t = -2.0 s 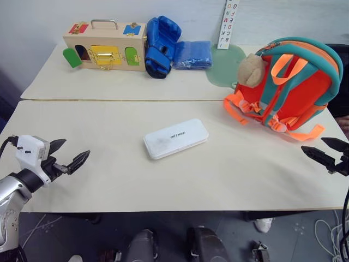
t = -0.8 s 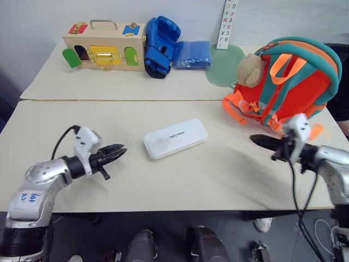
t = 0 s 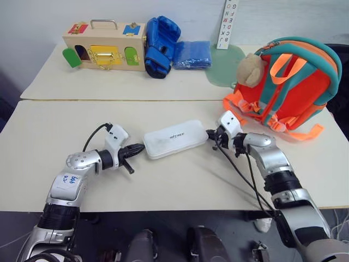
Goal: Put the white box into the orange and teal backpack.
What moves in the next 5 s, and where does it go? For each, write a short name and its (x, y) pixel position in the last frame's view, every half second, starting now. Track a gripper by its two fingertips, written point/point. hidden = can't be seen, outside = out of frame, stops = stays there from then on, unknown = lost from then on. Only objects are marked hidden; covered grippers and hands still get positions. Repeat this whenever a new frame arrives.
white box: (176, 139) (170, 147) (168, 150) (174, 147) (173, 141) (168, 125) (160, 105) (145, 102) (142, 76) (159, 71) (166, 76)
orange and teal backpack: (288, 85) (288, 85) (288, 85) (295, 88) (290, 86) (287, 85) (286, 84) (287, 84) (271, 97) (253, 118) (255, 122)
beige plush keychain: (251, 70) (251, 70) (251, 70) (257, 72) (253, 71) (250, 70) (249, 69) (249, 68) (231, 87) (213, 121) (213, 122)
left gripper: (145, 147)/(143, 145) (131, 149)/(127, 146) (137, 146)/(130, 149) (163, 146)/(156, 150) (165, 145)/(159, 148) (161, 132)/(156, 134) (155, 117)/(150, 117) (143, 116)/(139, 115) (141, 92)/(137, 92) (154, 89)/(150, 88) (154, 97)/(151, 93)
right gripper: (206, 133)/(207, 131) (207, 147)/(208, 145) (209, 153)/(210, 151) (207, 153)/(208, 151) (205, 155)/(207, 153) (235, 142)/(245, 138) (269, 119)/(288, 113) (246, 97)/(256, 95) (241, 111)/(248, 109) (244, 148)/(249, 145) (237, 153)/(243, 151)

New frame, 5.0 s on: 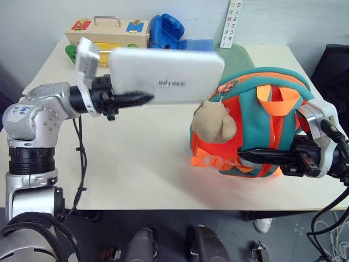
white box: (166, 76) (197, 100) (205, 98) (203, 95) (214, 91) (210, 114) (251, 128) hidden hidden hidden hidden
orange and teal backpack: (255, 122) (271, 125) (279, 131) (284, 136) (285, 141) (284, 142) (278, 144) (265, 139) (262, 138) (258, 136) (252, 133)
beige plush keychain: (213, 122) (227, 117) (228, 115) (236, 126) (242, 132) (232, 131) (223, 128) (205, 123) (202, 123) (191, 129) (173, 138)
left gripper: (154, 97)/(151, 93) (185, 113)/(183, 106) (190, 110)/(189, 104) (184, 108)/(182, 103) (193, 105)/(190, 102) (196, 126)/(195, 120) (233, 144)/(234, 135) (203, 145)/(209, 119) (192, 125)/(190, 95) (189, 131)/(185, 106) (171, 139)/(167, 121)
right gripper: (237, 153)/(243, 151) (239, 156)/(244, 153) (238, 161)/(242, 159) (247, 172)/(252, 169) (259, 178)/(264, 175) (253, 175)/(258, 172) (240, 174)/(246, 171) (237, 170)/(242, 168) (233, 170)/(239, 167) (231, 166)/(237, 164) (230, 159)/(235, 157)

